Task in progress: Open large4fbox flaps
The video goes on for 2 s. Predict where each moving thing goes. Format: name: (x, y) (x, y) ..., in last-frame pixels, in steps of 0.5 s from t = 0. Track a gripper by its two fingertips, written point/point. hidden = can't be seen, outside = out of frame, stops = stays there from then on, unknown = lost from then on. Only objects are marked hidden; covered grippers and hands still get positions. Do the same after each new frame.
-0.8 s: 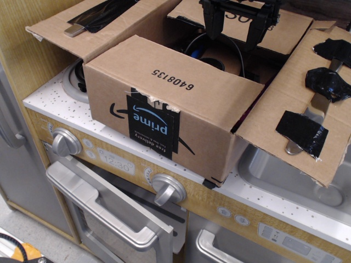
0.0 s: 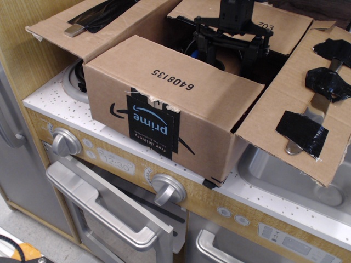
cardboard box flap: (173, 80) (173, 80) (175, 70) (174, 62) (162, 60)
black robot gripper: (207, 72)/(242, 83) (204, 73)/(239, 85) (205, 64)/(245, 77) (201, 52)/(244, 67) (184, 50)/(229, 67)

